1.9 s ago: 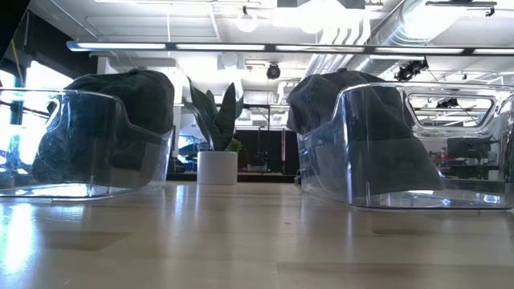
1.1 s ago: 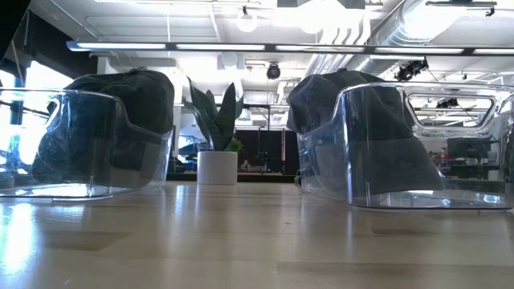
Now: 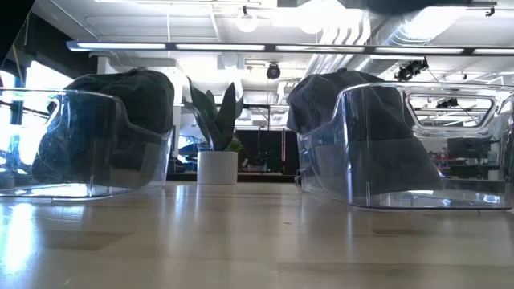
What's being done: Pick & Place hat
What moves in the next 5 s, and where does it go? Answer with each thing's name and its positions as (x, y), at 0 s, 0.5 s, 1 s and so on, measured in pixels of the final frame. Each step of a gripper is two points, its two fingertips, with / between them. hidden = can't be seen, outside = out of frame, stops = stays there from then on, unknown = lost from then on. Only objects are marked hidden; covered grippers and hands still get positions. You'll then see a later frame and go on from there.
dark gray baseball cap: (392, 5) (371, 39) (388, 63) (387, 74) (379, 101) (375, 120) (376, 128) (377, 132) stops
robot's left gripper: outside outside outside (351, 13)/(352, 12) (332, 42)/(339, 27) (312, 65)/(315, 60) (311, 42)/(312, 41) (294, 49)/(295, 48) (307, 63)/(308, 62) (288, 27)/(288, 26) (293, 55)/(293, 54)
robot's right gripper: outside (442, 6)/(441, 7) (451, 40)/(449, 41) (436, 42)/(435, 43) (420, 58)/(408, 67) (407, 55)/(400, 64) (436, 39)/(429, 46) (379, 103)/(379, 103) (423, 50)/(423, 50) (397, 32)/(396, 35) (359, 53)/(363, 63)

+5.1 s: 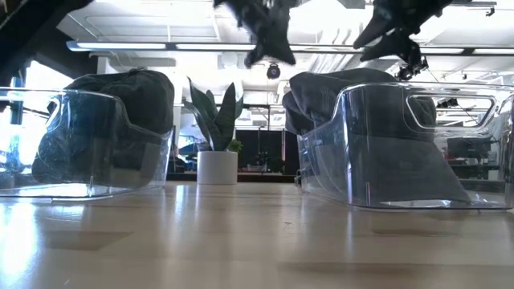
robot's left gripper: (296, 61)/(296, 61) (307, 91)/(307, 90) (300, 127)/(313, 117) (309, 145)/(323, 132) (317, 153)/(330, 140) (328, 143)/(337, 134) (324, 147)/(338, 135) (328, 145)/(343, 135) (348, 149)/(349, 149) (309, 107)/(309, 107) (308, 137)/(320, 128)
robot's right gripper: (356, 59)/(362, 70) (350, 73)/(361, 88) (351, 76)/(359, 91) (354, 78)/(360, 92) (354, 79)/(360, 92) (357, 78)/(364, 92) (364, 72)/(371, 85) (364, 71)/(371, 85) (367, 70)/(373, 84) (361, 74)/(369, 89) (358, 72)/(366, 87)

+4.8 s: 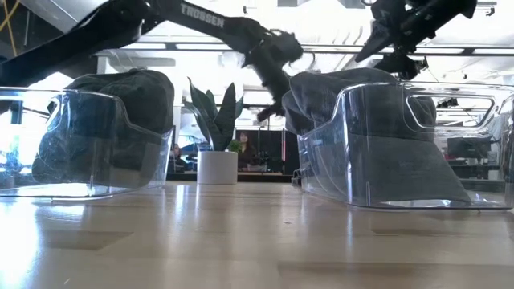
dark gray baseball cap: (325, 166) (325, 166) (325, 166) (325, 166) (328, 166) hidden hidden hidden hidden hidden (356, 52)
robot's left gripper: (305, 129)/(311, 125) (292, 115)/(305, 107) (264, 88)/(275, 83) (252, 81)/(263, 78) (238, 88)/(248, 87) (233, 84)/(244, 79) (255, 74)/(266, 66) (259, 70)/(270, 61) (261, 69)/(271, 61) (272, 58)/(281, 49) (291, 27)/(296, 12)
robot's right gripper: (358, 71)/(365, 86) (346, 87)/(354, 102) (331, 132)/(338, 138) (328, 162)/(335, 167) (343, 187)/(346, 188) (350, 148)/(350, 148) (347, 139)/(347, 141) (348, 177)/(341, 175) (349, 161)/(349, 161) (353, 81)/(353, 81) (359, 12)/(358, 12)

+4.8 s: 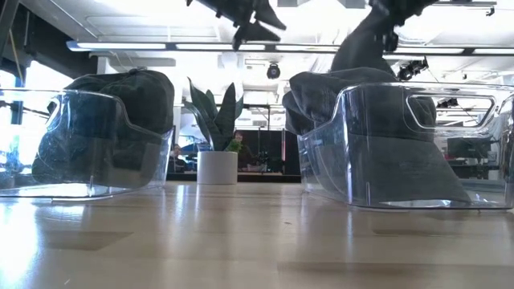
dark gray baseball cap: (363, 66) (345, 32) hidden hidden hidden hidden hidden hidden hidden hidden hidden
robot's left gripper: (281, 41)/(287, 31) (308, 22)/outside outside outside outside outside outside outside outside outside outside
robot's right gripper: (355, 44)/(355, 44) outside outside outside outside outside outside outside outside outside outside

